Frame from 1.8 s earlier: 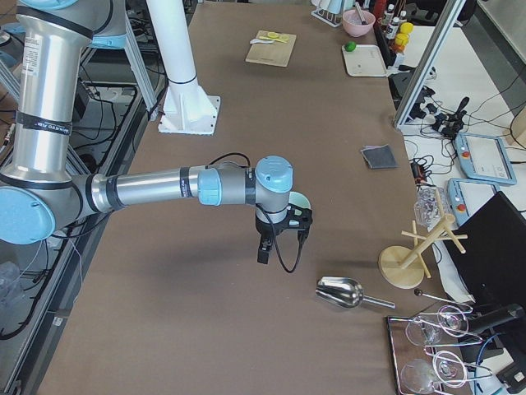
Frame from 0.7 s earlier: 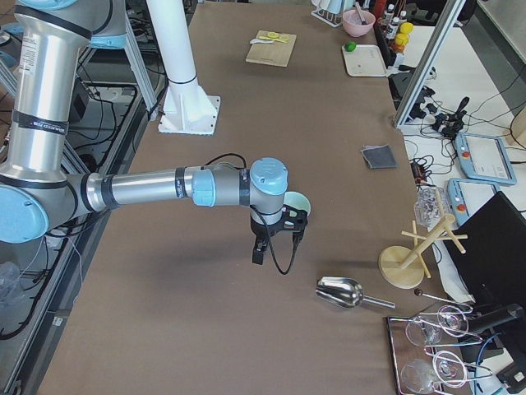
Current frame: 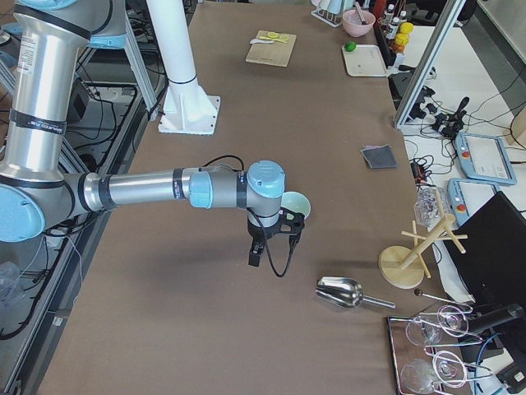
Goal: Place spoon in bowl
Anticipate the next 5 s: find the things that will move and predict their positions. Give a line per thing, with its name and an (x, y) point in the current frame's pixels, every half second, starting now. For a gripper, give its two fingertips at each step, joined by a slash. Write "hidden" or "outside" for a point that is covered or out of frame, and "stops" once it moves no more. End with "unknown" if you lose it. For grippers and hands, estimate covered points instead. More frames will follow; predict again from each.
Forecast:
robot's left gripper: outside outside outside outside outside outside (314, 1)/(312, 6) stops
robot's right gripper: (264, 236)/(257, 262) (262, 238)/(254, 264) (261, 238)/(253, 264) (261, 238)/(253, 264) (271, 229)/(265, 254) (292, 191)/(291, 217) (290, 186)/(293, 210) (296, 204)/(301, 227) (296, 208)/(301, 231) (291, 209)/(295, 229) (292, 217)/(292, 219)

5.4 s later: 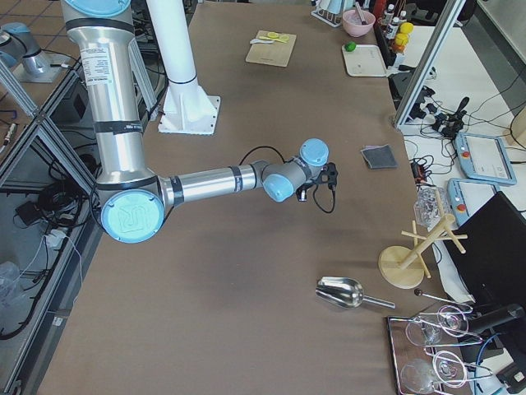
robot's left gripper: (315, 2)/(313, 6) (315, 2)/(313, 7) (315, 5)/(313, 9) (313, 11)/(311, 15) (307, 22)/(304, 26) (282, 24)/(281, 30) (266, 18)/(264, 24) (266, 31)/(264, 37) (266, 38)/(265, 45) (267, 42)/(266, 46) (266, 43)/(266, 45)
robot's right gripper: (298, 192)/(298, 193) (301, 139)/(301, 140) (287, 115)/(287, 116) (287, 113)/(287, 114) (300, 104)/(298, 116) (314, 108)/(312, 126) (310, 114)/(310, 132) (306, 115)/(307, 133) stops

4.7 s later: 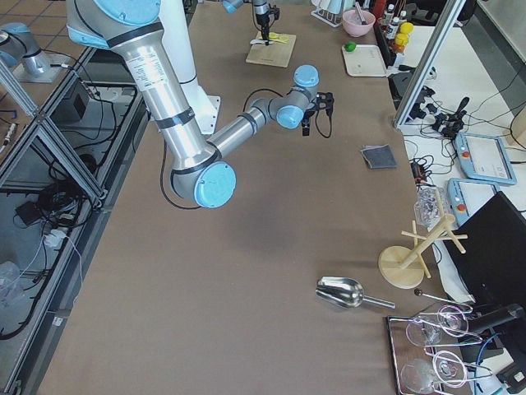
white spoon: (261, 41) (261, 41) (261, 41) (261, 41) (261, 41) (262, 40) (265, 36) (283, 38) (292, 67) (298, 89) (298, 98)
robot's left gripper: (267, 42)/(266, 45) (266, 42)/(265, 45) (266, 42)/(266, 44) (267, 42)/(266, 44) (267, 43)/(266, 44) (267, 41)/(267, 43) (272, 34)/(272, 35) (295, 40)/(295, 40) (307, 68)/(307, 68) (307, 90)/(307, 90) (309, 93)/(309, 94)
robot's right gripper: (305, 116)/(305, 134) (304, 115)/(305, 133) (303, 115)/(303, 133) (302, 115)/(302, 133) (302, 115)/(302, 133) (302, 115)/(302, 133) (302, 114)/(302, 132) (310, 125)/(310, 144) (316, 164)/(321, 185) (311, 197)/(318, 219) (310, 204)/(315, 227)

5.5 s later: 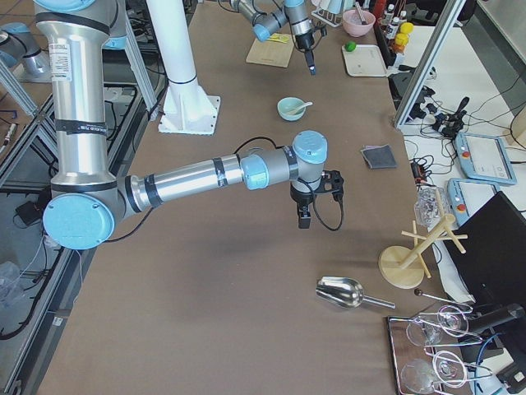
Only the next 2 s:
robot's left gripper: (312, 70)/(312, 75) (314, 28)/(309, 36) outside/(307, 3) outside outside
robot's right gripper: (299, 201)/(302, 226) (276, 221)/(276, 247) (264, 234)/(263, 261) (268, 230)/(266, 258) (278, 221)/(277, 248)

